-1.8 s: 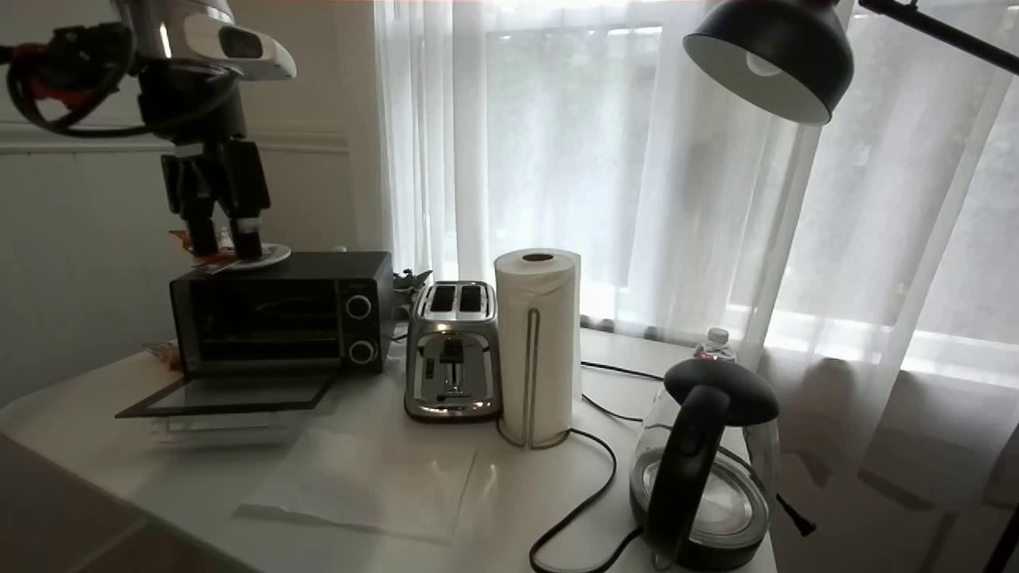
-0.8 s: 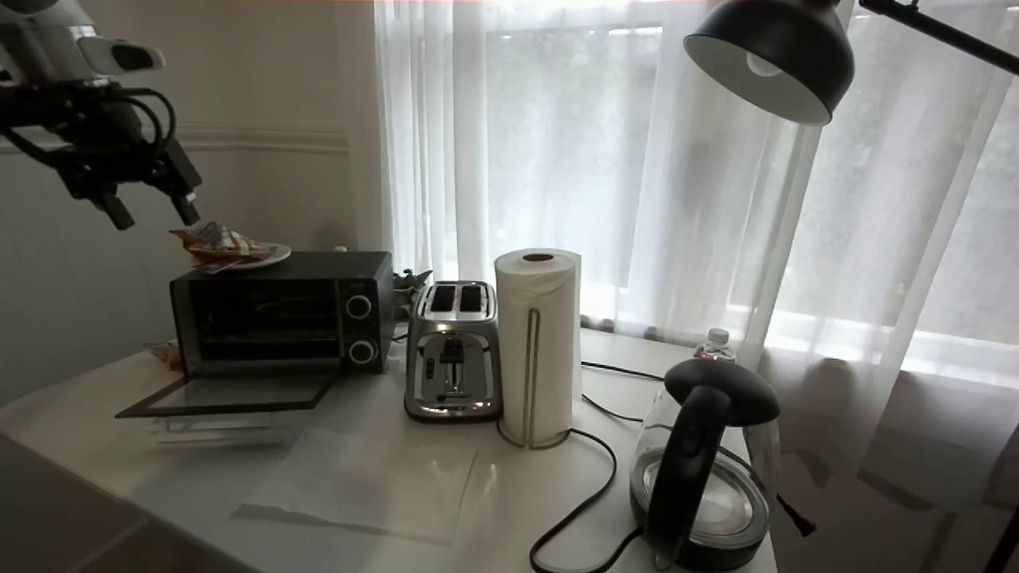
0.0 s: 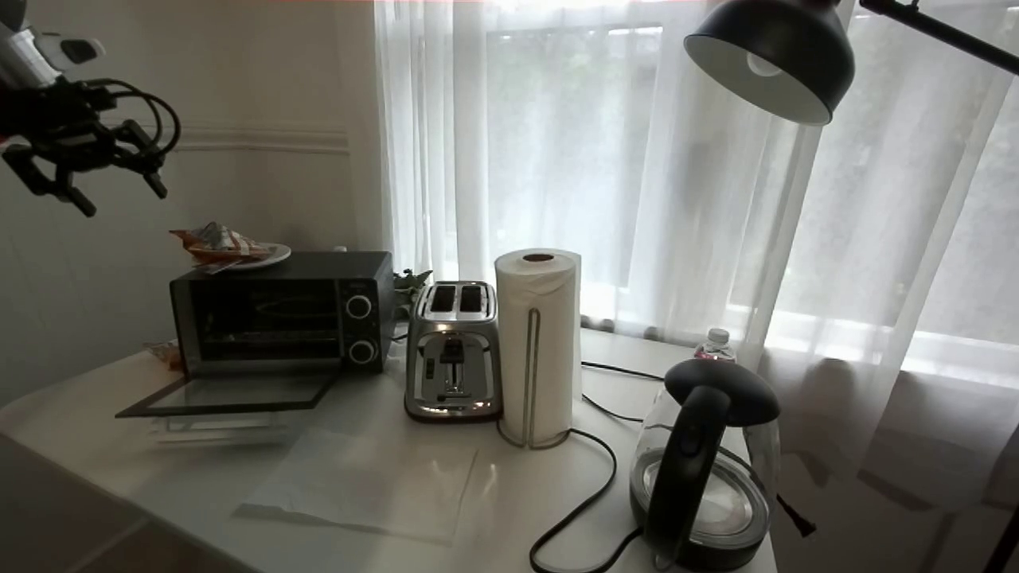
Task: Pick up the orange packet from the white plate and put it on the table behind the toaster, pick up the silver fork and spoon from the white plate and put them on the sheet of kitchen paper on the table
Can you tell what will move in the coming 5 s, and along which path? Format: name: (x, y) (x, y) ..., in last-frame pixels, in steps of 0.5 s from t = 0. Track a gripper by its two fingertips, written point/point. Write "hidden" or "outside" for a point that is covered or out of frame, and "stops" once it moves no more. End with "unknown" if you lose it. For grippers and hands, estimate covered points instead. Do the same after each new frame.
orange packet: (221, 244) (221, 244) (221, 244) (221, 244) (221, 244) (221, 244) (221, 244) (221, 244) (224, 242) (227, 241) (238, 228)
gripper: (162, 193)/(97, 210) (164, 193)/(99, 210) (164, 203)/(101, 224) (169, 214)/(112, 241) (184, 211)/(139, 243) (192, 219)/(160, 250) (205, 228)/(187, 251) (208, 241)/(194, 260) (201, 249)/(194, 260) (197, 246)/(196, 248) (206, 214)/(206, 214)

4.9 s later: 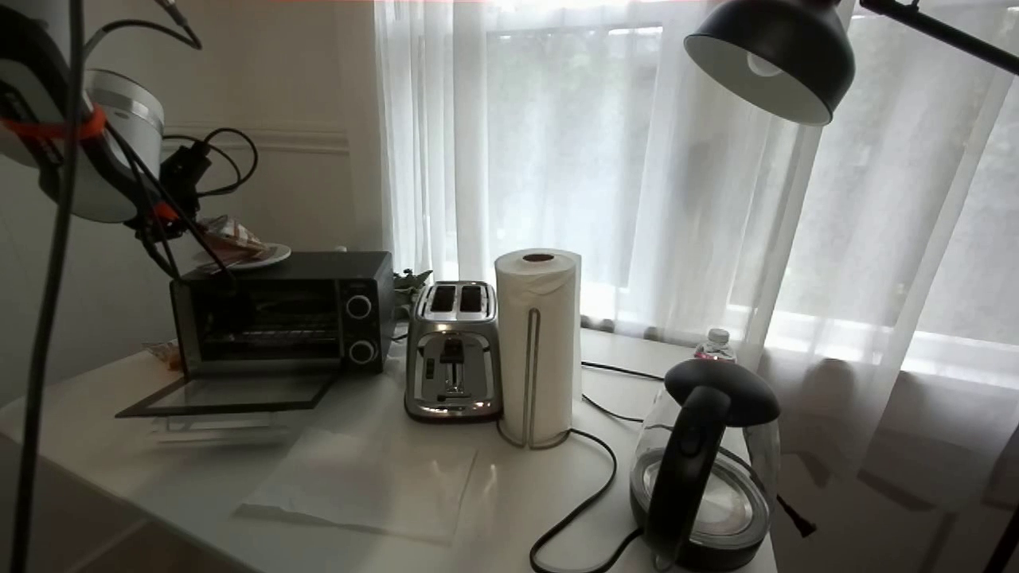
orange packet: (229, 240) (264, 195) (326, 176) (364, 176) (381, 190) (428, 226) (457, 250) (470, 264) hidden hidden hidden
gripper: (200, 229)/(200, 230) (241, 170)/(240, 171) (320, 144)/(320, 145) (343, 144)/(342, 145) (372, 157)/(372, 158) (421, 201)/(420, 202) (448, 225)/(448, 225) (458, 242)/(458, 242) (460, 237)/(454, 254) (447, 223)/(428, 257) (422, 214)/(391, 245)

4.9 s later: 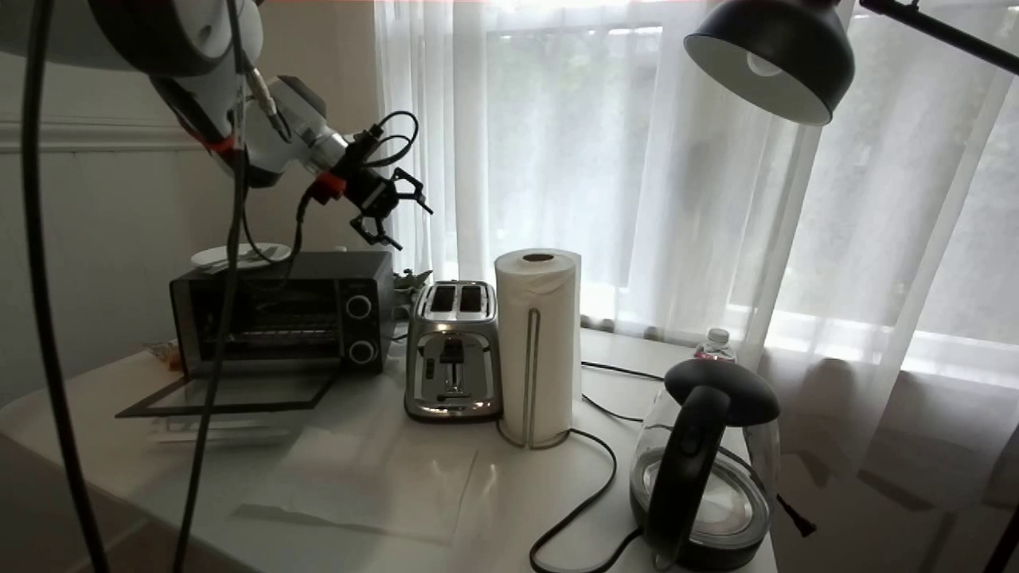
gripper: (431, 213)/(403, 247) (379, 213)/(337, 235) (300, 195)/(251, 200) (288, 191)/(239, 191) (261, 198)/(210, 199) (240, 214)/(189, 214) (252, 239)/(204, 241) (249, 252)/(203, 256) (252, 253)/(207, 257) (260, 254)/(218, 257) (258, 260)/(235, 261)

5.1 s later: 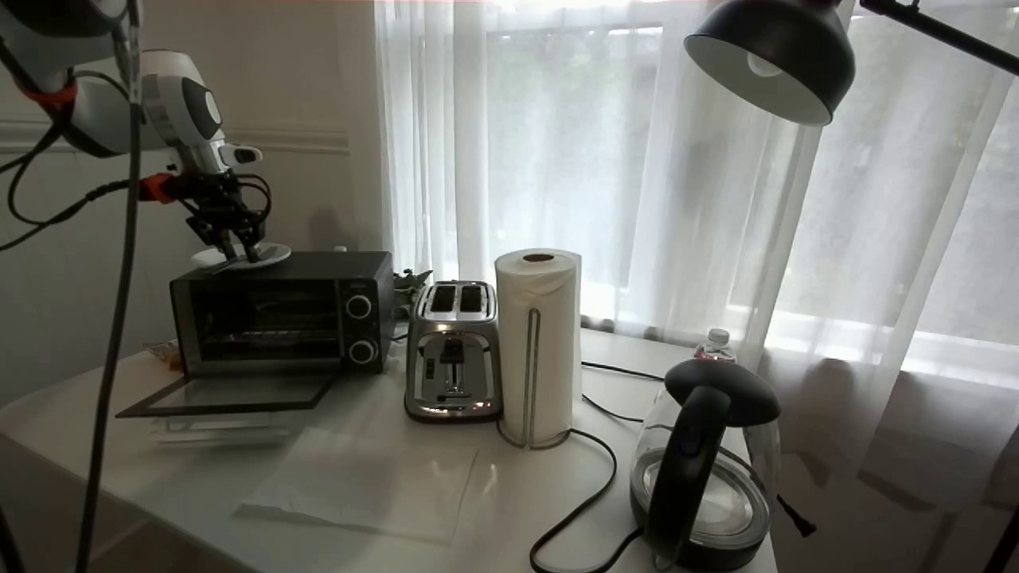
silver fork: (239, 259) (238, 259) (236, 252) (235, 228) (239, 203) (249, 223) (261, 291) (269, 381) (275, 380) (300, 391) (345, 432)
silver spoon: (232, 258) (235, 258) (234, 251) (233, 228) (236, 203) (246, 224) (258, 293) (267, 382) (273, 381) (297, 393) (340, 434)
gripper: (256, 261)/(237, 262) (250, 261)/(243, 262) (249, 259)/(244, 259) (245, 228)/(240, 227) (254, 206)/(249, 205) (267, 217)/(262, 217) (282, 292)/(276, 291) (292, 386)/(286, 385) (293, 381)/(288, 379) (318, 388)/(313, 386) (369, 434)/(366, 430)

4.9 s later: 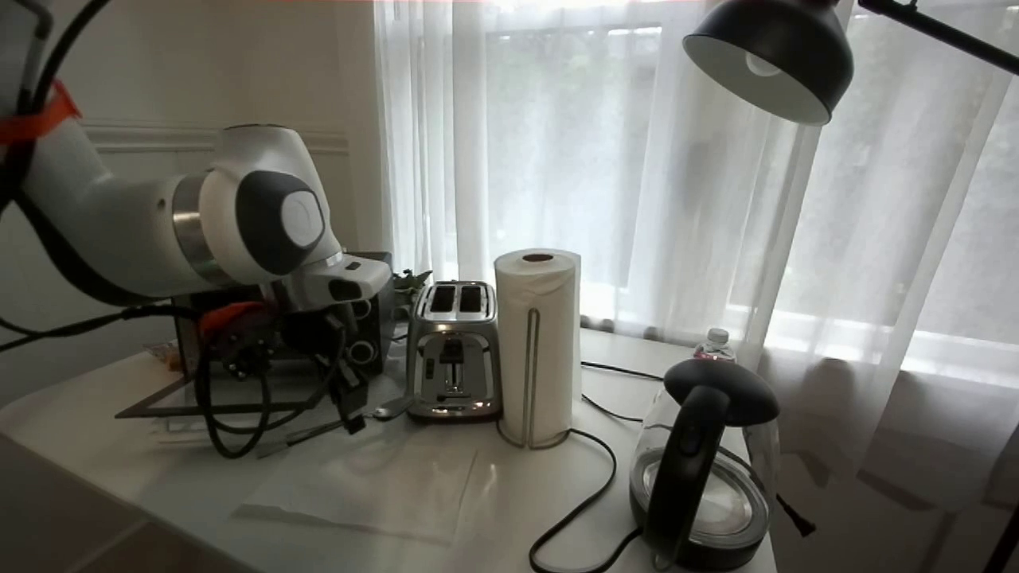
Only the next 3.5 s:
silver fork: (337, 425) (365, 450) (386, 480) (401, 488) (404, 485) (403, 480) stops
silver spoon: (333, 427) (359, 453) (381, 482) (395, 489) (398, 486) (398, 481) stops
sheet of kitchen paper: (368, 484) (368, 484) (368, 484) (368, 484) (370, 478) (373, 471) stops
gripper: (355, 427)/(352, 424) (383, 454)/(382, 450) (393, 486)/(392, 481) (409, 497)/(409, 488) (402, 493)/(399, 465) (372, 461)/(364, 427) (323, 413)/(299, 383) (296, 357)/(263, 332)

